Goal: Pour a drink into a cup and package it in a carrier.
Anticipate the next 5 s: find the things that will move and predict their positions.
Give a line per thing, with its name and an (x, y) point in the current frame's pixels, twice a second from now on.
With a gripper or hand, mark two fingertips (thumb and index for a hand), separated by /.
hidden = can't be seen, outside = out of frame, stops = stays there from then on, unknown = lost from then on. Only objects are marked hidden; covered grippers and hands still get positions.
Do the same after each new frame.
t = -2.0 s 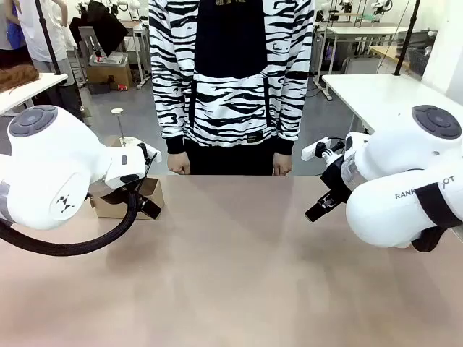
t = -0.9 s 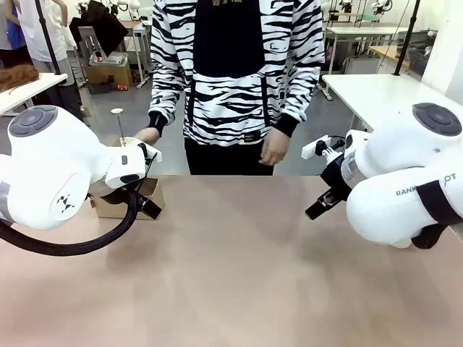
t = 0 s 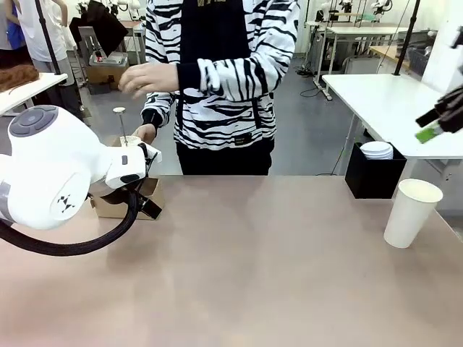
white paper cup: (411, 213) (411, 213) (411, 213) (411, 213) (411, 213) (411, 213) (411, 213) (411, 213) (404, 211) (398, 210) (399, 208)
hand on the right: (134, 95)/(119, 86) (109, 114)/(93, 114) (107, 119)/(91, 121) (107, 121)/(90, 124) (108, 124)/(92, 127) (108, 127)/(93, 130) (109, 130)/(95, 132) (110, 132)/(96, 134) stops
robot's right gripper: (418, 125)/(415, 138) (424, 145)/(430, 161) (425, 144)/(431, 160) outside (457, 187)/outside (438, 195)/(451, 213) (419, 205)/(431, 223) (406, 207)/(415, 226) (387, 207)/(395, 224) (383, 209)/(389, 223) (384, 206)/(390, 220)

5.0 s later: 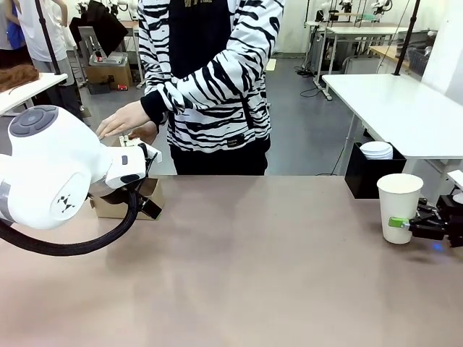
white paper cup: (399, 208) (372, 168) (312, 149) (300, 151) (279, 155) (272, 159) stops
glass French press: (134, 163) (134, 163) (134, 163) (134, 163) (136, 143) (139, 104) (145, 94) (171, 100) (214, 109) (238, 120) (241, 125)
hand on the left: (129, 136)/(137, 142) (130, 137)/(138, 143) (131, 137)/(139, 144) (131, 137)/(139, 144) (134, 122)/(139, 130) (127, 80)/(127, 90) (127, 66)/(125, 77) (154, 70)/(154, 82) (201, 80)/(201, 93) (232, 90)/(230, 105) (242, 93)/(239, 109)
hand on the right: (110, 134)/(96, 136) (119, 138)/(101, 140) (121, 141)/(104, 140) (123, 142)/(108, 138) (127, 124)/(111, 119) (135, 73)/(115, 69) (144, 58)/(122, 56) (179, 66)/(159, 60) (222, 70)/(217, 72) (238, 75)/(253, 88) (245, 82)/(260, 98)
robot's right gripper: (384, 206)/(390, 220) (360, 165)/(363, 175) (299, 149)/(295, 155) (291, 152)/(285, 157) (277, 155)/(267, 160) (269, 159)/(257, 165) stops

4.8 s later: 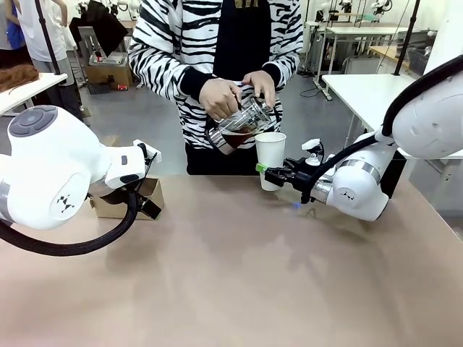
glass French press: (241, 125) (242, 124) (243, 124) (245, 123) (246, 121) (243, 125) (216, 135) (175, 149) (135, 162) stops
hand on the left: (239, 93)/(237, 109) (246, 92)/(242, 108) (253, 92)/(247, 106) (259, 91)/(253, 105) (262, 89)/(256, 103) (248, 92)/(243, 107) (215, 103)/(213, 117) (177, 117)/(178, 128) (139, 131)/(143, 140) (160, 146)/(161, 153) (182, 160)/(179, 166)
hand on the right: (244, 81)/(258, 95) (247, 84)/(264, 103) (251, 86)/(271, 110) (253, 88)/(277, 116) (254, 88)/(278, 115) (246, 85)/(264, 105) (217, 94)/(225, 105) (179, 113)/(175, 118) (142, 132)/(124, 131) (218, 130)/(213, 129) (293, 127)/(302, 127)

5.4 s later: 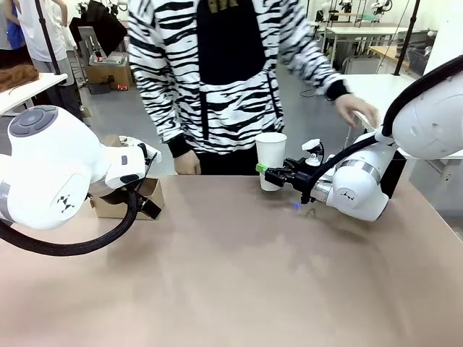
white paper cup: (271, 160) (271, 160) (271, 161) (271, 161) (271, 162) (271, 163) (271, 163) (271, 163) (272, 159) (279, 134) (305, 91)
glass French press: (135, 164) (135, 164) (135, 164) (135, 164) (135, 164) (135, 164) (135, 164) (135, 164) (135, 164) (139, 163) (174, 157)
white plastic lid: hidden hidden (311, 104) (272, 137) (273, 138) (274, 139) (274, 140) (274, 140) (275, 135) (282, 108) (308, 55)
hand on the left: (199, 172)/(193, 176) (230, 162)/(229, 169) (249, 167)/(253, 177) (259, 179)/(266, 192) (258, 179)/(263, 190) (258, 179)/(260, 189) (221, 166)/(229, 169) (164, 168)/(170, 173) (123, 135)/(130, 143) (135, 135)/(142, 141) (167, 127)/(172, 135)
hand on the right: (354, 126)/(373, 126) (359, 123)/(367, 133) (304, 103)/(313, 111) (260, 138)/(269, 147) (258, 137)/(271, 149) (255, 137)/(273, 151) (287, 127)/(294, 137) (289, 159)/(293, 163) (289, 162)/(292, 168) (292, 169)/(290, 175) (286, 160)/(284, 165)
robot's right gripper: (269, 161)/(257, 167) (269, 161)/(257, 167) (269, 161)/(257, 167) (269, 161)/(257, 167) (269, 161)/(257, 167) (269, 162)/(257, 168) (269, 162)/(257, 168) (269, 162)/(257, 168) (269, 162)/(257, 168) (275, 132)/(263, 141) (300, 92)/(288, 98)

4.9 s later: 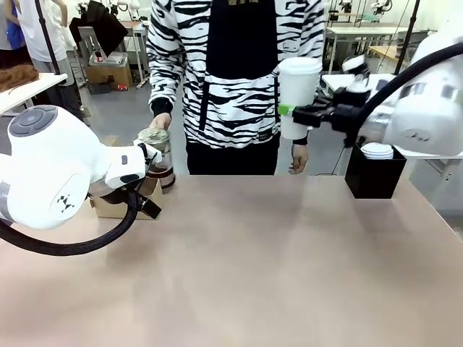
white paper cup: (297, 99) (324, 74) (327, 73) stops
glass French press: (157, 159) (236, 143) (297, 116) (327, 97) hidden hidden hidden hidden hidden hidden hidden
white plastic lid: (300, 66) (328, 33) stops
hand on the left: (152, 128)/(160, 133) (222, 120)/(222, 133) (282, 99)/(283, 110) (313, 82)/(314, 93) outside outside outside outside outside outside outside
hand on the right: (294, 167)/(291, 173) (269, 146)/(271, 150) outside outside outside outside outside outside outside outside outside
robot's left gripper: (158, 216)/(133, 200) (158, 216)/(133, 200) (158, 216)/(133, 200) (158, 216)/(133, 200) (157, 207)/(132, 192) (136, 171)/(103, 161) (132, 134)/(97, 129) (138, 143)/(105, 140) (138, 145)/(105, 142) (121, 149)/(115, 148) (122, 150)/(110, 150)
robot's right gripper: (294, 98)/(282, 105) (317, 77)/(304, 82) stops

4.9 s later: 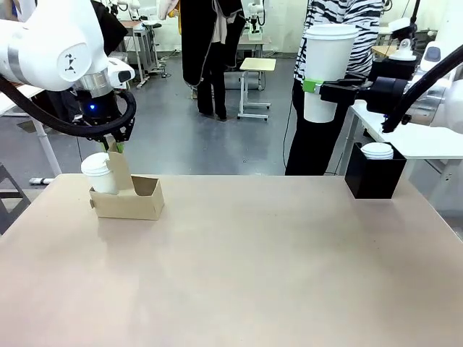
white paper cup: (327, 73) (327, 73) (327, 73) (327, 73) (327, 73) (327, 73) (327, 73) (327, 74) (324, 79) (303, 120) (282, 159)
white plastic lid: (331, 31) (331, 31) (331, 31) (331, 31) (331, 31) (331, 31) (331, 31) (331, 32) (328, 38) (304, 84) (281, 127)
brown cardboard cup carrier: (126, 188) (125, 187) (125, 187) (129, 184) (155, 198) (200, 230) (232, 249) stops
white lidded paper cup: (104, 181) (103, 182) (103, 182) (106, 178) (130, 189) (175, 218) (208, 239) stops
hand on the left: outside outside outside outside (286, 68)/(286, 74) (246, 70)/(247, 78) outside outside outside outside (203, 114)/(200, 119)
hand on the right: outside outside outside outside outside (288, 96)/(288, 101) (286, 98)/(287, 102) (287, 103)/(288, 108) (281, 106)/(282, 111) (276, 109)/(278, 114) (273, 111)/(276, 116)
robot's left gripper: (123, 150)/(108, 149) (117, 151)/(116, 151) (118, 151)/(117, 151) (119, 140)/(119, 140) (147, 144)/(147, 144) (200, 179)/(199, 179) (236, 204)/(235, 204) (240, 206)/(239, 206) (257, 202)/(222, 202) (238, 172)/(200, 170) (153, 164)/(121, 153)
robot's right gripper: (317, 79)/(304, 84) (317, 79)/(304, 84) (317, 79)/(304, 84) (317, 79)/(304, 84) (317, 79)/(304, 84) (317, 79)/(304, 84) (317, 79)/(304, 84) (317, 79)/(304, 84) (317, 79)/(304, 84) (291, 121)/(284, 130) (262, 178)/(265, 194)

